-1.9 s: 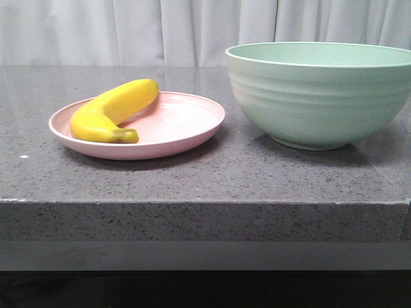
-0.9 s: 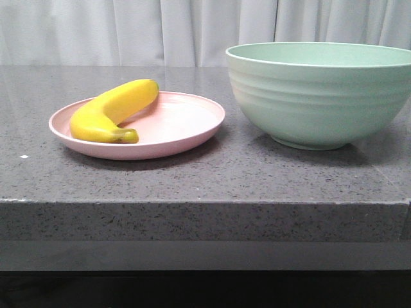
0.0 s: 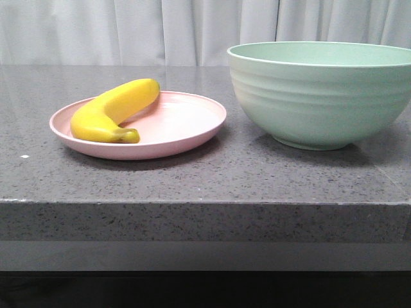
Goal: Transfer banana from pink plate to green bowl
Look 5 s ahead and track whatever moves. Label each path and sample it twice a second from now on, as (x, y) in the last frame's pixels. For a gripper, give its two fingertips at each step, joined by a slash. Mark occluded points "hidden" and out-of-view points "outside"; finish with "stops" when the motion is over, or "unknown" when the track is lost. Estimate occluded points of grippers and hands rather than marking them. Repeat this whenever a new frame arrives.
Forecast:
yellow banana: (112, 109) (112, 109) (112, 109) (112, 109) (112, 109) (110, 108) (121, 109) (130, 54) (174, 1) (207, 1) (202, 0)
robot's left gripper: outside outside outside outside (57, 108)/(103, 109) (65, 131)/(109, 132) (83, 132)/(112, 132) (110, 80)/(131, 78) (174, 2)/outside (207, 0)/outside outside

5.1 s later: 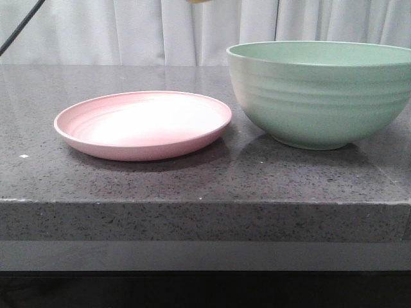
yellow banana: (200, 0) (261, 20) (311, 51) (304, 67) (302, 75) stops
robot's right gripper: outside outside outside (310, 1)/(331, 9) outside outside outside outside outside stops

